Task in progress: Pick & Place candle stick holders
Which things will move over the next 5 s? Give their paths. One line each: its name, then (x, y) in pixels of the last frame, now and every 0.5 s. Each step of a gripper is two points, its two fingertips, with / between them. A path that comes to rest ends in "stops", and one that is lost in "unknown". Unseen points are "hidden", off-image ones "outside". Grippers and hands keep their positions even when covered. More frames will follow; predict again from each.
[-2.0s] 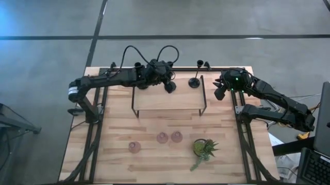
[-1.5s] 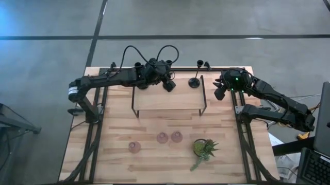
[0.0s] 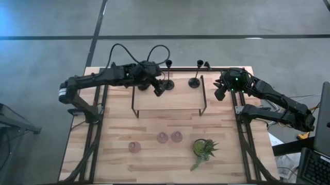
robot's left gripper: (160, 74)/(164, 79) (162, 72)/(165, 78) (163, 70)/(167, 76) (161, 69)/(163, 76) (148, 90)/(149, 99) (140, 88)/(144, 95) (138, 84)/(142, 90) (138, 98)/(139, 104) (139, 111)/(138, 118) (140, 114)/(139, 121) (142, 110)/(141, 118)
robot's right gripper: (213, 83)/(215, 81) (213, 83)/(215, 81) (213, 83)/(215, 81) (213, 84)/(215, 81) (213, 84)/(215, 82) (213, 83)/(214, 82) (213, 84)/(215, 82) (214, 91)/(214, 90) (202, 107)/(202, 107) (191, 129)/(191, 129) (187, 135)/(187, 134)

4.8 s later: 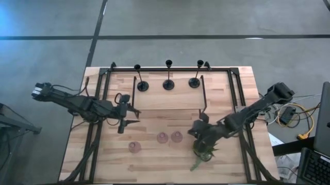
pink glass candle holder: (177, 137) (177, 137) (177, 137) (176, 137) (176, 137) (176, 137) (176, 137) (180, 133) (188, 113) (187, 97) (184, 92)
robot's right gripper: (188, 133)/(188, 132) (184, 140)/(185, 137) (181, 139)/(183, 132) (177, 139)/(179, 131) (175, 140)/(176, 133) (172, 139)/(174, 131) (172, 137)/(174, 132) (175, 136)/(176, 132) (181, 115)/(182, 111) (182, 99)/(183, 95) (180, 91)/(181, 88)

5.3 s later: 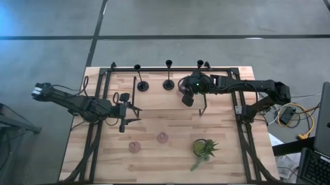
robot's right gripper: (180, 90)/(181, 86) (180, 89)/(181, 85) (180, 89)/(181, 85) (179, 89)/(182, 85) (180, 90)/(182, 87) (181, 91)/(183, 87) (181, 90)/(184, 86) (181, 90)/(185, 85) (182, 91)/(186, 85) (185, 91)/(189, 85) (187, 112)/(189, 106)

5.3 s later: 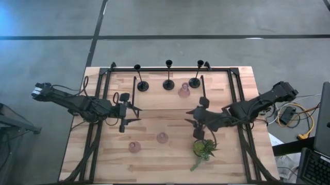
pink glass candle holder: (135, 147) (135, 147) (135, 147) (135, 147) (135, 147) (135, 147) (135, 147) (135, 146) (139, 138) (148, 124) (151, 113)
robot's left gripper: (142, 110)/(141, 118) (142, 110)/(141, 118) (127, 123)/(127, 130) (126, 140)/(123, 146) (129, 141)/(125, 147) (132, 143)/(128, 149) (135, 145)/(132, 151) (138, 147)/(135, 151) (146, 142)/(144, 146) (155, 116)/(157, 120) (159, 92)/(162, 95)

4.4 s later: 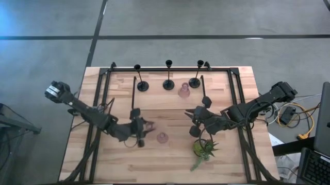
pink glass candle holder: (148, 126) (151, 115) (153, 104) (156, 94) stops
robot's left gripper: (155, 124)/(155, 128) (159, 95)/(162, 98) (160, 90)/(163, 93) (157, 87)/(161, 90) (156, 86)/(159, 88) (155, 85)/(158, 87) (154, 84)/(159, 88) (154, 84)/(160, 88) (155, 83)/(160, 87) stops

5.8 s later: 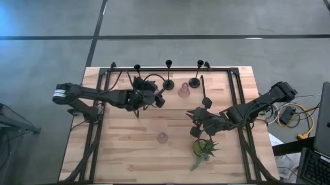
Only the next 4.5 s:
pink glass candle holder: (162, 138) (162, 138) (162, 138) (162, 138) (162, 138) (162, 137) (161, 136) (163, 132) (167, 120) (170, 106)
robot's left gripper: (155, 81)/(162, 88) (155, 99)/(160, 109) (150, 126)/(149, 137) (144, 126)/(144, 136) (143, 124)/(144, 133) stops
robot's right gripper: (186, 113)/(187, 112) (186, 115)/(186, 114) (175, 133)/(175, 131) (167, 142)/(168, 137) (162, 141)/(164, 132) (159, 139)/(161, 132) (157, 137)/(159, 132) (158, 134)/(160, 131) (163, 117)/(166, 114) (166, 101)/(169, 99)

